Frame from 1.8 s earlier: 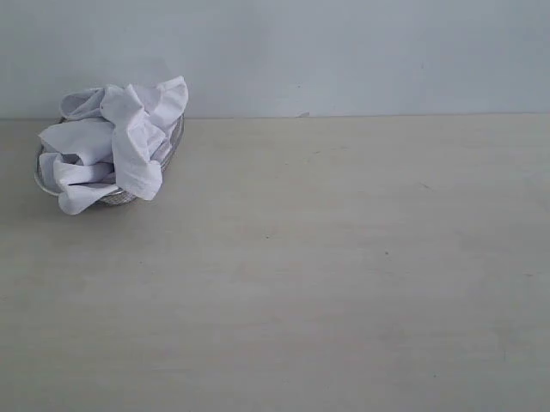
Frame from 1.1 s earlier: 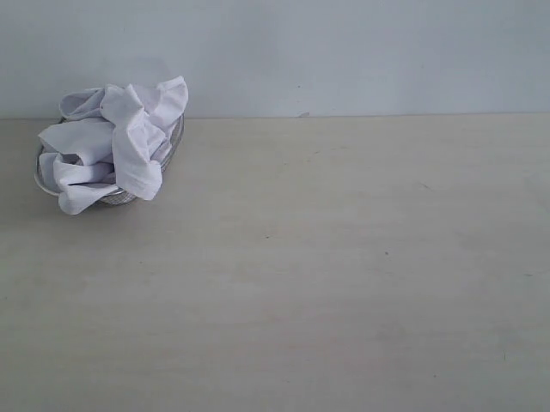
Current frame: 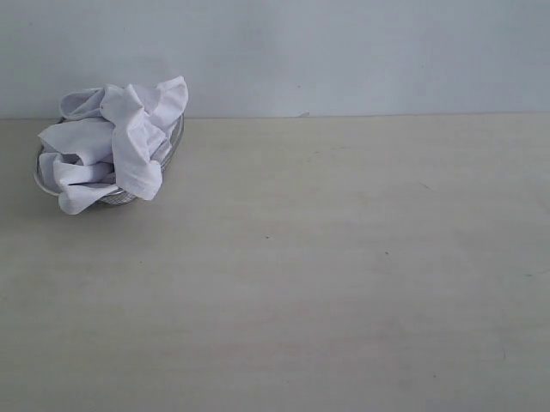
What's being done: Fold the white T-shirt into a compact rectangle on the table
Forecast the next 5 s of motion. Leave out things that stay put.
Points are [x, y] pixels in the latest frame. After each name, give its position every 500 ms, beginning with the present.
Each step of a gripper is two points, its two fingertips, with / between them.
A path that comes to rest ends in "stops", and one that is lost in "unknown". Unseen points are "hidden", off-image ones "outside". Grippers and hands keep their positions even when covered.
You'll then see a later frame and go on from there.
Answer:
white T-shirt: [113, 144] [113, 144] [113, 144] [113, 145] [115, 152] [115, 152] [187, 79] [277, 90] [280, 178] [278, 254] [264, 276]
robot's left gripper: outside outside [74, 101]/[80, 100] [91, 122]/[147, 114] [104, 166]/[156, 160] [117, 167]/[136, 165] outside outside outside [255, 131]/[273, 134] [229, 178]/[243, 180]

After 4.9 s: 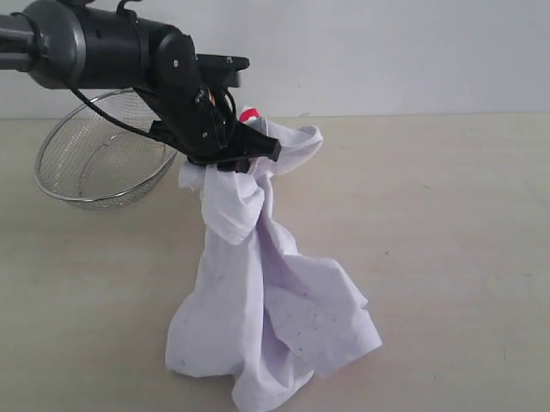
robot's left gripper: [232, 169]/[246, 171] [211, 178]/[261, 186] [207, 169]/[265, 177] [187, 118]/[251, 129] [167, 80]/[174, 82] [116, 117]/[119, 118] [152, 147]/[155, 147] [148, 151]/[151, 150] [140, 123]/[142, 121] [143, 122]/[145, 120] [150, 121]/[152, 119]
robot's right gripper: outside outside outside outside outside outside [385, 123]/[385, 123] [281, 259]/[281, 259] [245, 147]/[245, 147] [210, 167]/[265, 160] [222, 173]/[271, 170]

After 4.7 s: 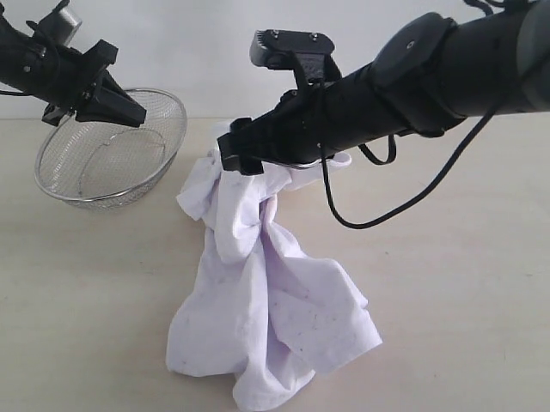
white T-shirt: [263, 270] [268, 265] [272, 260] [303, 244] [325, 248] [346, 252] [355, 254] stops
robot's left gripper: [145, 120]/[147, 118] [164, 123]/[165, 122] [168, 124]/[170, 122] [178, 133]/[180, 131] [242, 148]/[244, 147] [269, 146]/[271, 145] [290, 164]/[299, 164] [286, 160]/[309, 148] [307, 171]/[330, 157] [334, 149]/[336, 148] [325, 117]/[327, 116]
robot's right gripper: [220, 160]/[273, 154] [215, 158]/[255, 159] [249, 128]/[249, 128] [483, 73]/[483, 73] [472, 126]/[523, 119] [484, 99]/[485, 99] [417, 194]/[417, 194] [410, 202]/[410, 202] stops

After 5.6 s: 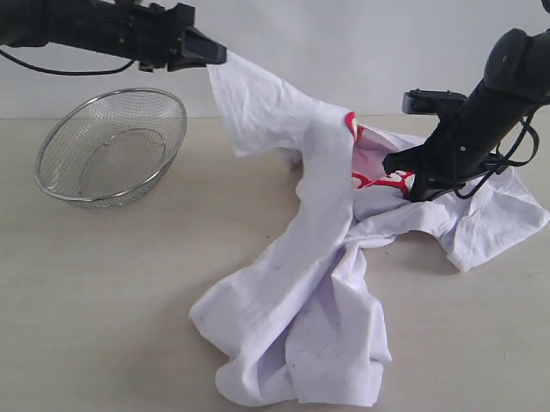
white T-shirt: [345, 239] [348, 248] [348, 248] [348, 248] [348, 248] [348, 248] [349, 250] [341, 256] [320, 251] [319, 250] [317, 246]
robot's left gripper: [223, 56]/[224, 55] [140, 46]/[141, 44] [221, 76]/[222, 74] [254, 171]/[279, 148] [280, 188]/[305, 175] [302, 194]/[326, 182] [315, 212]/[334, 203] [295, 223]/[297, 221] [249, 204]/[251, 203] [248, 205]/[250, 203] [232, 196]/[234, 194]
robot's right gripper: [412, 201]/[412, 201] [410, 197]/[410, 197] [409, 198]/[409, 198] [410, 205]/[410, 205] [410, 206]/[410, 206] [410, 206]/[410, 206] [410, 205]/[410, 205] [410, 204]/[410, 204] [410, 201]/[410, 201] [418, 223]/[418, 223] [452, 220]/[452, 220]

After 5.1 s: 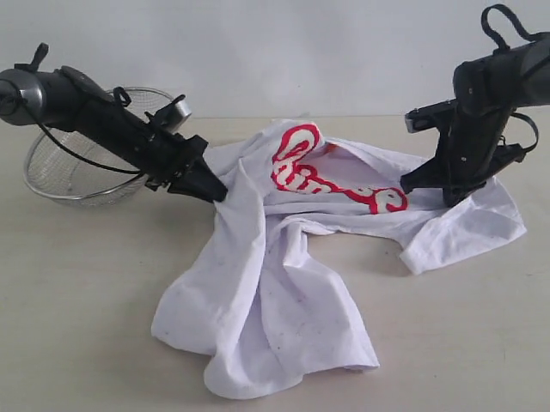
white T-shirt: [316, 245] [317, 243] [312, 239] [312, 239] [312, 239] [312, 240] [317, 243] [337, 252] [346, 253] [349, 254] [344, 255]
wire mesh basket: [100, 147] [70, 147] [63, 148] stops
robot's left gripper: [224, 198]/[226, 196] [197, 202]/[198, 201] [201, 168]/[202, 167] [189, 161]/[213, 147] [176, 87]/[181, 83] [189, 283]/[191, 283] [201, 299]/[203, 299] [201, 293]/[203, 294] [234, 298]/[237, 298] [233, 335]/[236, 335] [208, 334]/[211, 335]
robot's right gripper: [454, 216]/[454, 216] [485, 190]/[485, 190] [476, 137]/[476, 137] [437, 86]/[437, 86] [447, 176]/[447, 176] [352, 304]/[352, 304] [353, 347]/[353, 347] [438, 335]/[438, 335] [458, 331]/[458, 331] [453, 334]/[453, 334] [455, 336]/[455, 336]

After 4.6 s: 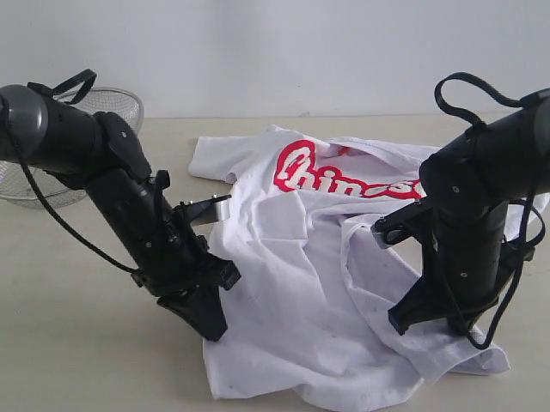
white T-shirt: [349, 254] [343, 255] [338, 255] [334, 256] [329, 258] [328, 261] [332, 261] [333, 262] [337, 267] [340, 272] [345, 276]
robot's left gripper: [223, 337]/[226, 337] [217, 330]/[219, 330] [233, 302]/[236, 303] [229, 339]/[232, 339] [202, 344]/[205, 344] [184, 340]/[186, 340] [179, 337]/[182, 337] stops
robot's right gripper: [453, 334]/[453, 334] [455, 336]/[455, 336] [431, 352]/[431, 352] [392, 328]/[392, 328] [325, 338]/[325, 338] [380, 355]/[380, 355] [494, 320]/[494, 320] [428, 254]/[431, 253] [382, 273]/[418, 259] [414, 291]/[415, 291] [542, 338]/[542, 338]

